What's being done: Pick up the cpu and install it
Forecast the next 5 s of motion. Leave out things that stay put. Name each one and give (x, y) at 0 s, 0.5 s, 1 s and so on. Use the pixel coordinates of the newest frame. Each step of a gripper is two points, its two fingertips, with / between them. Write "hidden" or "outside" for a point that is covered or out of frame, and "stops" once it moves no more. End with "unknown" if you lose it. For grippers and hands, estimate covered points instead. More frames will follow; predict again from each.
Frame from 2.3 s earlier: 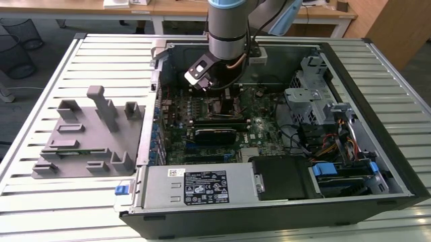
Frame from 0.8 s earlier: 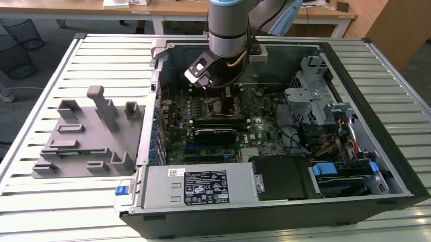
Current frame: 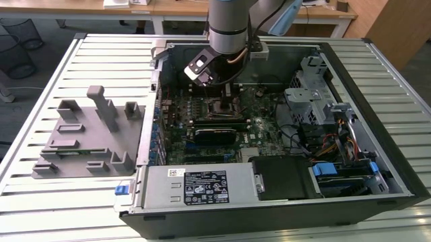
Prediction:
gripper: (224, 113)/(223, 106) (224, 109)/(224, 107) (224, 107)/(224, 107) (224, 106)/(224, 106) (224, 106)/(224, 106) (224, 104)/(224, 104) (224, 103)/(224, 103) (225, 102)/(224, 102) (225, 101)/(225, 100) (225, 98)/(225, 98) (225, 94)/(225, 94)

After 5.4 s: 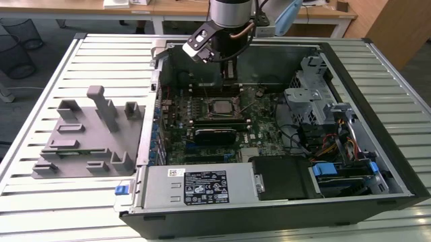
gripper: (226, 95)/(226, 95) (226, 96)/(226, 95) (229, 95)/(229, 95) (233, 95)/(233, 95) (234, 95)/(234, 95) (235, 95)/(235, 95) (236, 95)/(236, 95) stops

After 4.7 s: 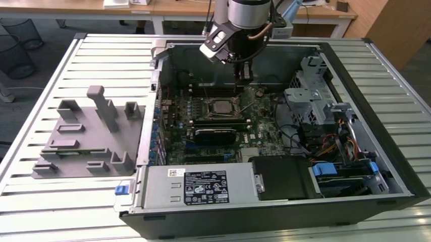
gripper: (238, 95)/(238, 95) (240, 95)/(240, 95) (244, 95)/(244, 95) (248, 95)/(247, 95) (251, 95)/(251, 95) (254, 95)/(254, 95) (257, 95)/(257, 94) (259, 95)/(259, 95) (259, 97)/(259, 97) stops

